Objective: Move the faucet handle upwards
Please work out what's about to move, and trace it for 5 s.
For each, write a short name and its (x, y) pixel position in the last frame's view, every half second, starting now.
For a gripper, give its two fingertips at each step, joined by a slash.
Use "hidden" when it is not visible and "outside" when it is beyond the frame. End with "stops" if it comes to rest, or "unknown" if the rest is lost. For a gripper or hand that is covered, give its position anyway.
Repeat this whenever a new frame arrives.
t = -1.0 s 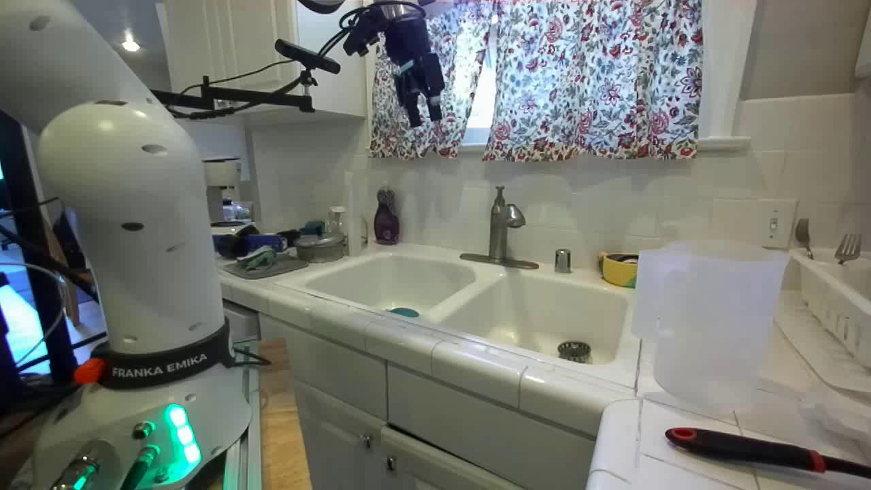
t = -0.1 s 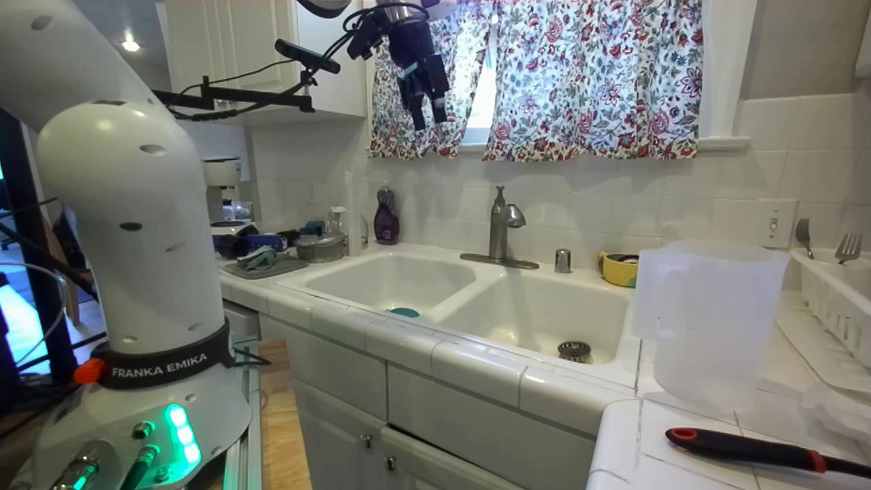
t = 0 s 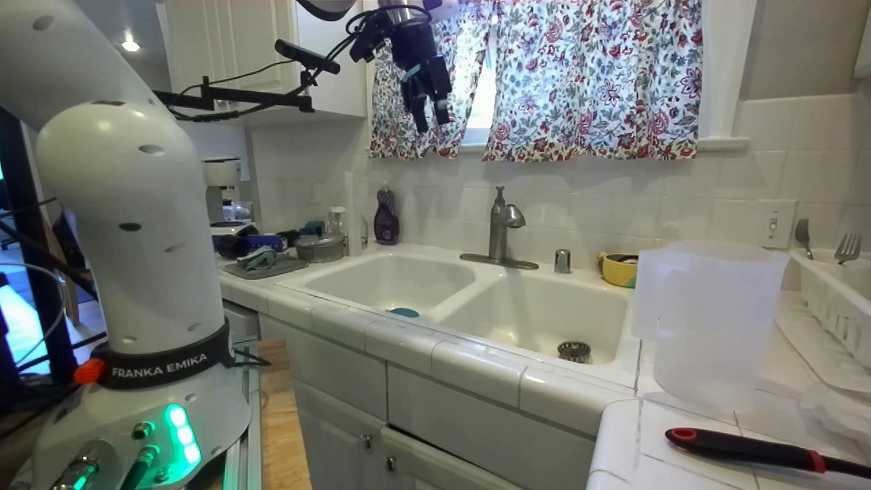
gripper: (446, 123)/(427, 132) (496, 145)/(468, 149) (517, 166)/(482, 166) (516, 175)/(481, 175) (519, 178)/(485, 178) (528, 185)/(494, 186) (524, 186)/(502, 188) (507, 185)/(504, 186) (503, 194)/(503, 194) stops

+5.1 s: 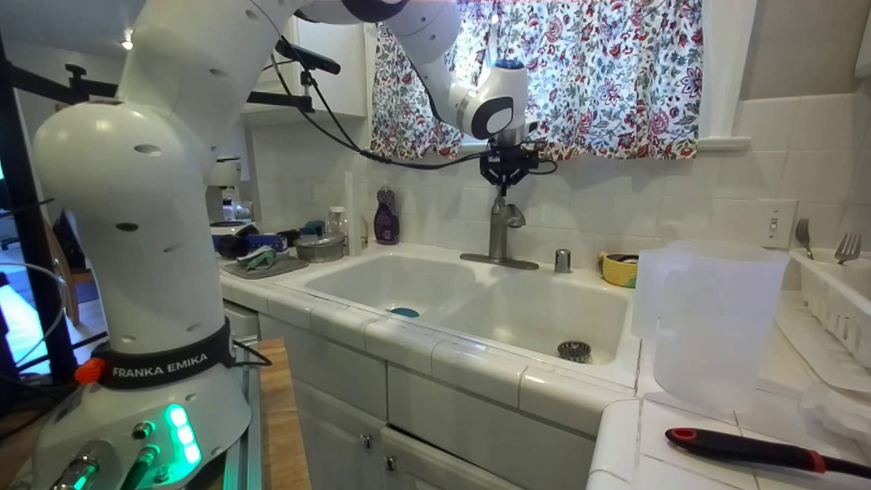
gripper: (503, 194)/(503, 194) (508, 188)/(508, 188) (514, 186)/(514, 186) (506, 192)/(506, 192) (503, 193)/(502, 193) (503, 191)/(502, 191) (502, 188)/(502, 188) (501, 187)/(501, 187) (501, 192)/(500, 192) (497, 183)/(494, 183) (501, 185)/(479, 180)

